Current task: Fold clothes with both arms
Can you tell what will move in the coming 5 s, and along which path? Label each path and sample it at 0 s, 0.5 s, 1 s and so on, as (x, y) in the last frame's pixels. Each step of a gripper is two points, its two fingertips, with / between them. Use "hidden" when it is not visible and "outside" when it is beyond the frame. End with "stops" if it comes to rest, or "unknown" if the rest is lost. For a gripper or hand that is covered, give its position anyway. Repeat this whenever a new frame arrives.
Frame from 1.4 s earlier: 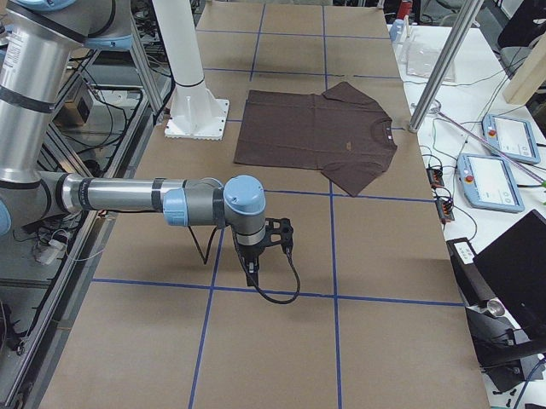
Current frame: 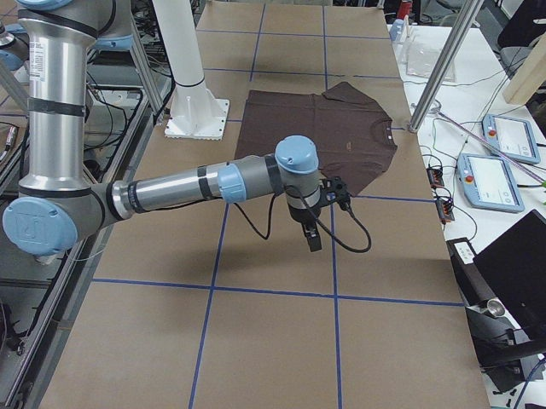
robot's right gripper: (316, 218)/(326, 244) (350, 195)/(361, 220) (363, 175)/(366, 196) (353, 175)/(354, 187) (356, 181)/(357, 190) (356, 189)/(357, 198) (355, 191)/(356, 200) (356, 190)/(357, 197) (356, 190)/(357, 196) (359, 188)/(359, 188) (359, 189)/(359, 189)

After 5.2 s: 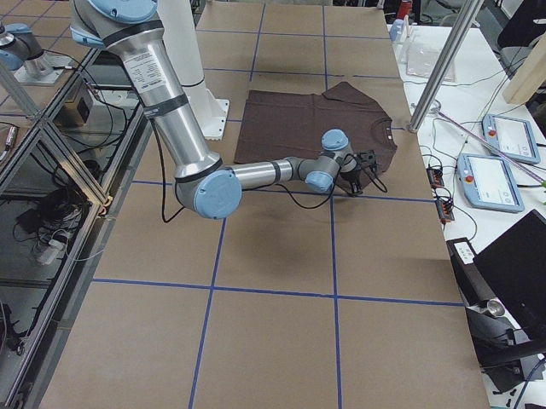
robot's left gripper: outside outside outside outside outside outside outside outside outside (350, 12)/(343, 19) (347, 42)/(344, 50)
robot's right gripper: (359, 188)/(360, 193) (358, 188)/(360, 199) (358, 190)/(359, 199) (357, 190)/(358, 197) (357, 191)/(357, 191) (360, 168)/(360, 168) (359, 143)/(359, 143) (357, 135)/(357, 140) (368, 126)/(371, 142) (382, 153)/(389, 173) (372, 194)/(383, 217)

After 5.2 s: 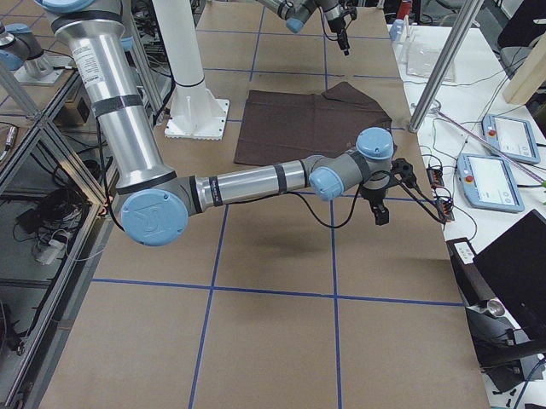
robot's left gripper: (348, 50)/(347, 56) (350, 68)/(350, 73) (343, 79)/(344, 84) (344, 80)/(344, 85) (343, 81)/(344, 86) (343, 83)/(344, 86) (343, 85)/(343, 85) (347, 87)/(347, 88) (348, 92)/(348, 92) (345, 97)/(345, 97) (342, 90)/(343, 98)
robot's right gripper: (367, 199)/(379, 222) (365, 200)/(377, 223) (365, 200)/(376, 224) (364, 201)/(376, 224) (364, 201)/(376, 225) (364, 202)/(375, 225) (364, 202)/(375, 225) (364, 202)/(375, 226) (364, 201)/(376, 225) (365, 201)/(376, 224) (357, 185)/(365, 208)

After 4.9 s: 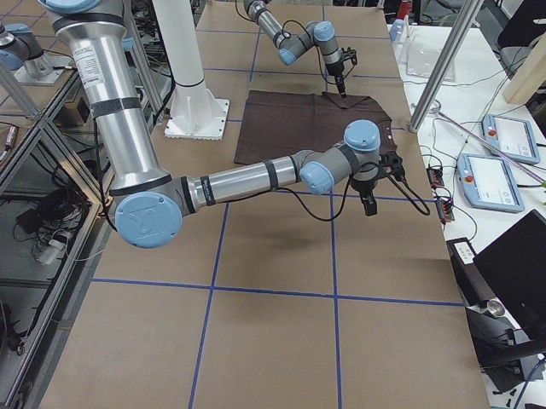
robot's left gripper: (344, 92)/(344, 98) (326, 81)/(325, 90) (295, 83)/(292, 90) (267, 88)/(266, 94) (258, 90)/(258, 97) (255, 88)/(254, 95) (252, 90)/(251, 96) (251, 91)/(251, 96) (251, 94)/(251, 94) stops
robot's right gripper: (360, 191)/(370, 214) (325, 148)/(327, 169) (281, 134)/(277, 153) (254, 134)/(249, 151) (252, 132)/(247, 150) (251, 132)/(247, 150) (252, 131)/(247, 149) (252, 131)/(247, 149) (252, 131)/(247, 149) (253, 138)/(246, 153) (247, 146)/(241, 159)

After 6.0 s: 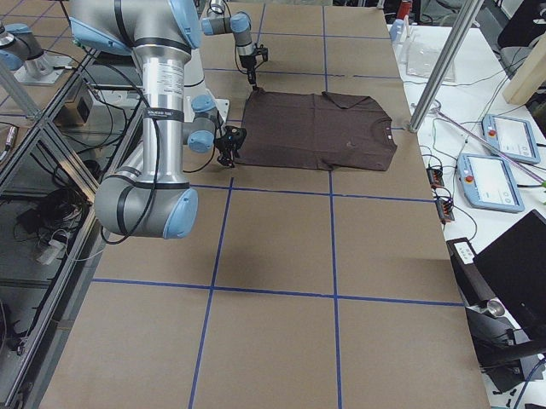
robot's left gripper: (256, 91)/(256, 91) (257, 90)/(257, 90) (257, 90)/(257, 90) (249, 70)/(249, 70) (250, 49)/(250, 49) (288, 50)/(288, 50) (316, 59)/(315, 59) (336, 75)/(336, 75) (341, 86)/(341, 86) (340, 88)/(340, 88) (336, 77)/(334, 84)
robot's right gripper: (237, 158)/(233, 167) (235, 159)/(234, 161) (237, 157)/(237, 157) (231, 134)/(231, 135) (233, 116)/(233, 116) (274, 110)/(273, 111) (318, 122)/(318, 122) (344, 138)/(344, 138) (345, 150)/(345, 150) (343, 156)/(343, 156) (348, 150)/(346, 161)

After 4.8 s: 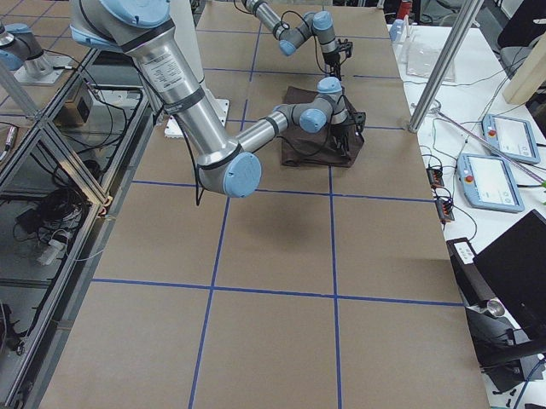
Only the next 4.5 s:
dark brown T-shirt: (322, 129) (322, 129) (322, 129) (322, 129) (322, 128) (321, 124) (321, 120) (323, 115) (334, 107) (346, 99)
robot's left gripper: (339, 83)/(338, 87) (325, 72)/(321, 81) (298, 82)/(297, 88) (290, 90)/(290, 93) (289, 90)/(289, 93) (289, 91)/(289, 93) (291, 88)/(291, 88) (325, 71)/(325, 71) (364, 70)/(364, 70) (368, 64)/(368, 68)
robot's right gripper: (346, 152)/(345, 158) (346, 147)/(345, 162) (345, 145)/(344, 161) (345, 144)/(343, 160) (344, 144)/(343, 160) (344, 145)/(343, 161) (344, 146)/(343, 162) (343, 146)/(342, 162) (342, 142)/(340, 158) (339, 126)/(336, 141)

